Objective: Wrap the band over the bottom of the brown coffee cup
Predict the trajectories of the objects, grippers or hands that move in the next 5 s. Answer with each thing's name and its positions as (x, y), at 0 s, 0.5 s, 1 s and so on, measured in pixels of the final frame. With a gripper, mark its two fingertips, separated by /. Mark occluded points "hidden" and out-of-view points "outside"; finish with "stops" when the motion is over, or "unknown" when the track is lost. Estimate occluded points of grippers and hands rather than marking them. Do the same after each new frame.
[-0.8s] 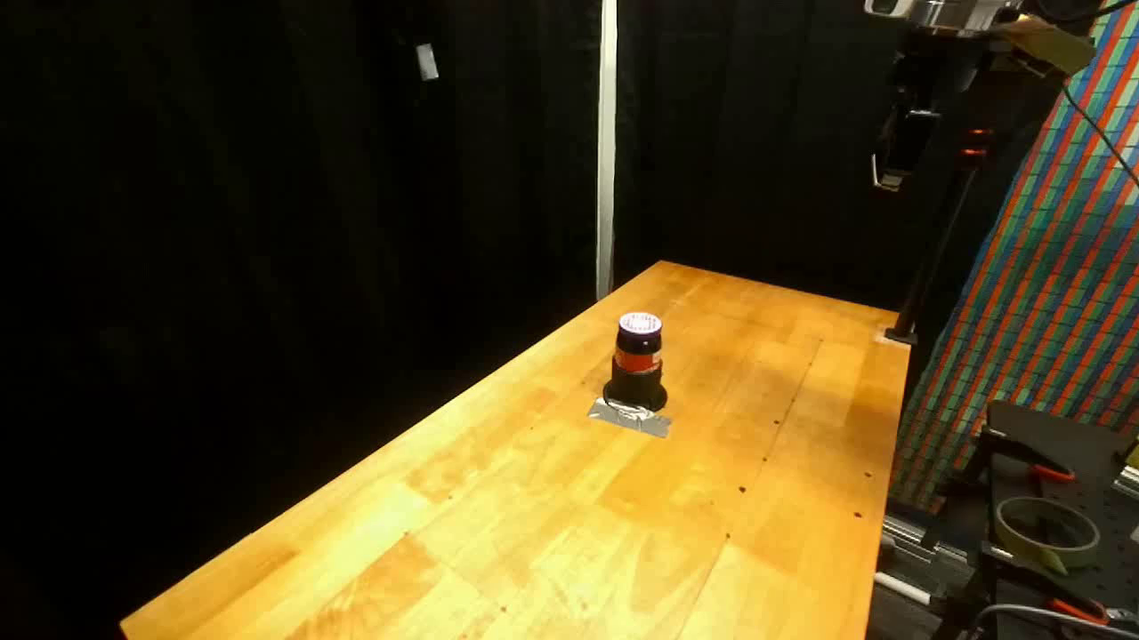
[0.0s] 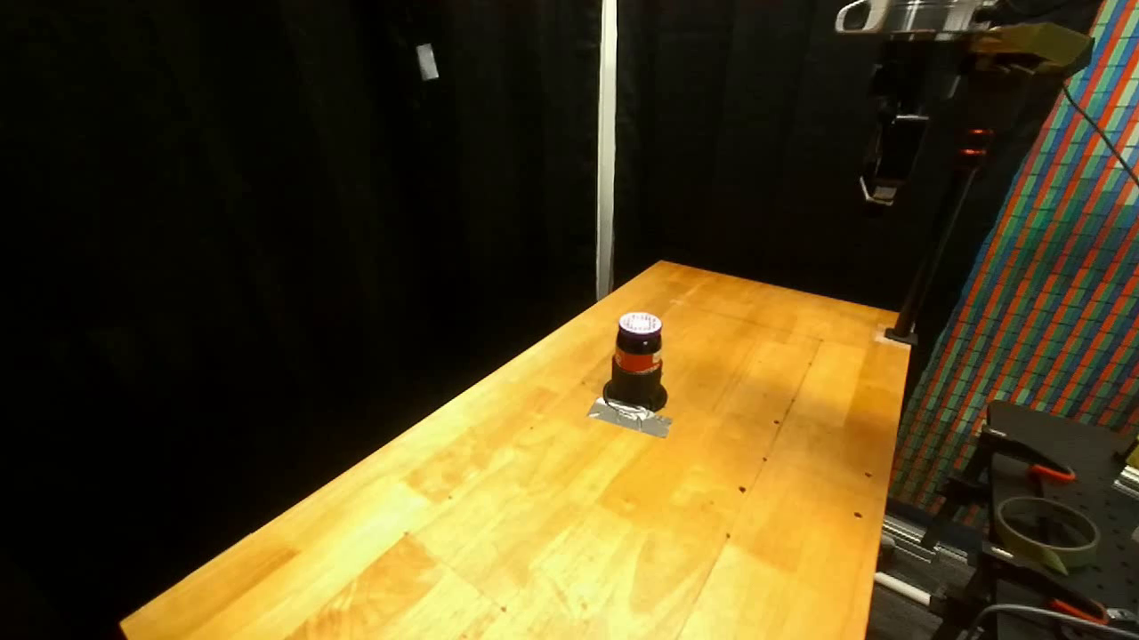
thin tan rubber band: (874, 194) (759, 257) (670, 295) (635, 310) (627, 322) (629, 331) (630, 330) (624, 331) (621, 335) (630, 338) (641, 338)
gripper: (864, 196)/(871, 217) (758, 258)/(751, 283) (675, 283)/(658, 312) (645, 297)/(625, 324) (634, 311)/(615, 339) (636, 325)/(617, 352) (639, 323)/(621, 349) (632, 324)/(613, 349) (629, 323)/(608, 349) (640, 331)/(619, 357) (664, 333)/(644, 356)

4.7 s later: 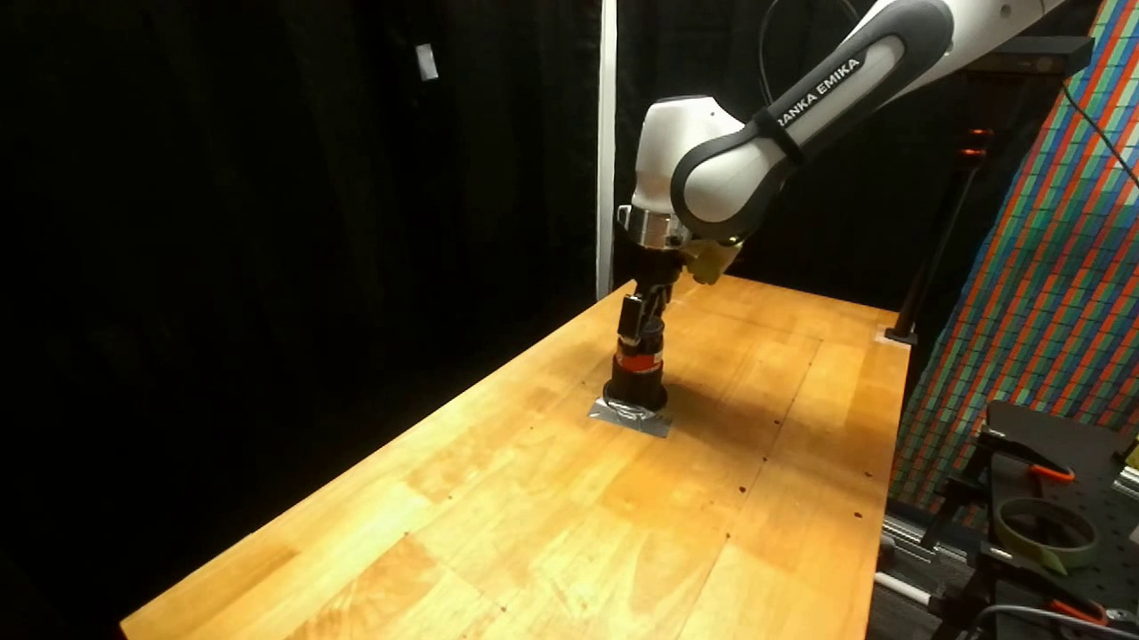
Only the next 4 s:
gripper: (651, 331)/(631, 355) (676, 337)/(658, 360) (685, 347)/(673, 365) (684, 353)/(682, 356) (672, 347)/(670, 350) (673, 348)/(671, 352) (677, 336)/(675, 340) (683, 323)/(681, 326) (687, 318)/(684, 322)

